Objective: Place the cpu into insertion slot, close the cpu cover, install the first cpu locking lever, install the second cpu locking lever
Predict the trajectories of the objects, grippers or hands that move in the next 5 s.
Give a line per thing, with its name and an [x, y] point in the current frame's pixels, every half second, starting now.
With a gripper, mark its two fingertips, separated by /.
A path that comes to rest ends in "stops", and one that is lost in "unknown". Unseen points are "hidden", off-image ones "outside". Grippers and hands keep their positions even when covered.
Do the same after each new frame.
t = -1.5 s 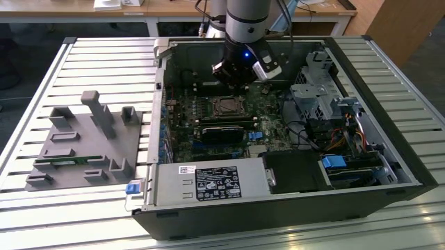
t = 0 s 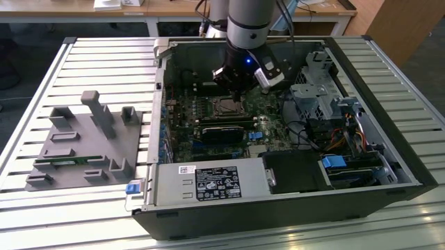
gripper: [236, 104]/[236, 104] [236, 104]/[236, 104] [236, 103]/[236, 103] [237, 105]/[236, 105] [237, 106]/[236, 107] [236, 106]/[236, 106] [236, 106]/[235, 106] [236, 109]/[235, 109] [236, 111]/[235, 111] [236, 112]/[235, 112] [232, 113]/[231, 113]

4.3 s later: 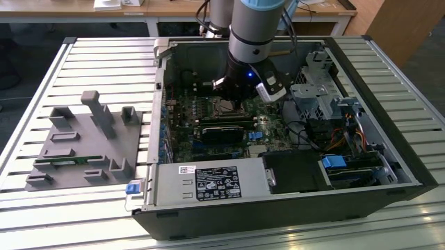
gripper: [236, 112]/[235, 112] [234, 113]/[234, 113] [229, 114]/[228, 114] [225, 116]/[225, 116] [225, 116]/[225, 116] [223, 117]/[223, 117] [222, 117]/[221, 118] [221, 118]/[221, 118] [221, 120]/[221, 120] stops

